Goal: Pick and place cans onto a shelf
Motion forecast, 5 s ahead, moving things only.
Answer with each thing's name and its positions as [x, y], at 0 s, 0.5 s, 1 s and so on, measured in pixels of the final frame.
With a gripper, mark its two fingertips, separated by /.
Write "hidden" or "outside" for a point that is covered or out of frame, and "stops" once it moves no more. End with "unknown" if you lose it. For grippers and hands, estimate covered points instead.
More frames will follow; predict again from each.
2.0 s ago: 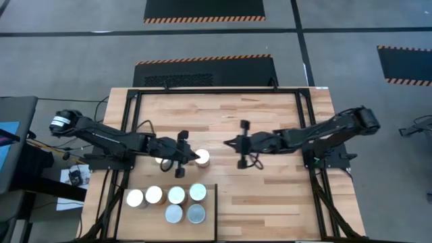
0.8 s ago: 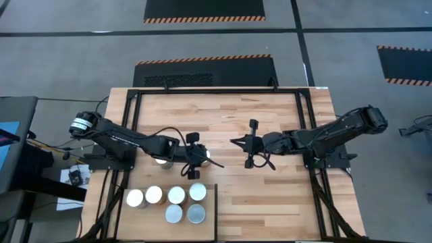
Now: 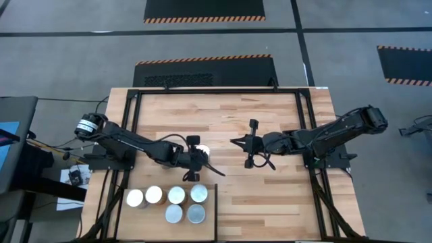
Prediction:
orange can with silver lid: [203, 155] [203, 151] [183, 177] [163, 203] [152, 219] [155, 218] [156, 217] [156, 214] stops
robot's left gripper: [206, 156]/[206, 159] [201, 156]/[201, 156] [173, 172]/[173, 172] [143, 210]/[143, 210] [149, 226]/[149, 226] [152, 227]/[152, 227] [153, 226]/[153, 226] [155, 223]/[155, 223] [153, 220]/[153, 223] [153, 212]/[152, 214] [162, 178]/[162, 178]

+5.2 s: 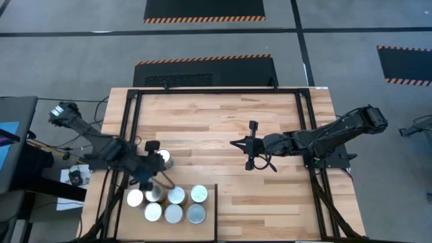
teal can with silver lid: [164, 159] [164, 159] [165, 157] [166, 153] [161, 164] [142, 195] [128, 216] [131, 221] [136, 219] [138, 217] [138, 216]
robot's left gripper: [166, 170]/[166, 170] [165, 160]/[164, 166] [165, 159]/[165, 161] [168, 159]/[168, 159] [154, 161]/[154, 161] [137, 196]/[137, 196] [119, 218]/[119, 218] [128, 228]/[128, 228] [133, 227]/[133, 227] [135, 224]/[135, 224] [135, 224]/[135, 224]

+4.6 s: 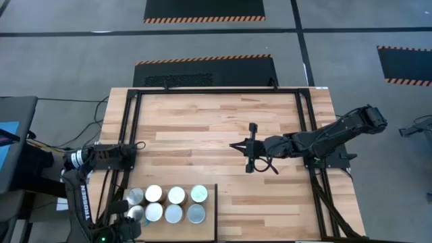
robot's left gripper: [136, 223]/[136, 223] [135, 224]/[135, 224] [134, 222]/[135, 225] [135, 225]/[135, 228] [159, 192]/[159, 192] [181, 172]/[181, 172] [187, 156]/[187, 156] [183, 149]/[183, 149] [172, 143]/[172, 143] [167, 149]/[167, 149] [168, 146]/[168, 146]
robot's right gripper: [230, 146]/[230, 145] [230, 146]/[230, 145] [230, 146]/[230, 145] [230, 146]/[230, 146] [230, 151]/[230, 151] [230, 153]/[230, 152] [237, 145]/[237, 145] [251, 137]/[251, 136] [266, 132]/[266, 132] [271, 137]/[271, 136] [268, 138]/[268, 138]

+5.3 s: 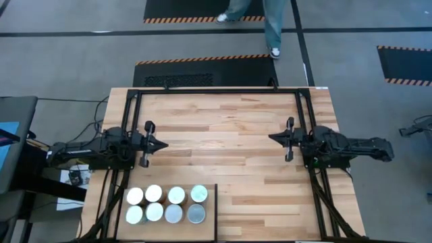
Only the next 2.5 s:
black floor mat with striped edges: [205, 76] [205, 76] [190, 75] [143, 74] [135, 73] [127, 72]
robot's left gripper: [168, 146]/[168, 146] [169, 136]/[169, 136] stops

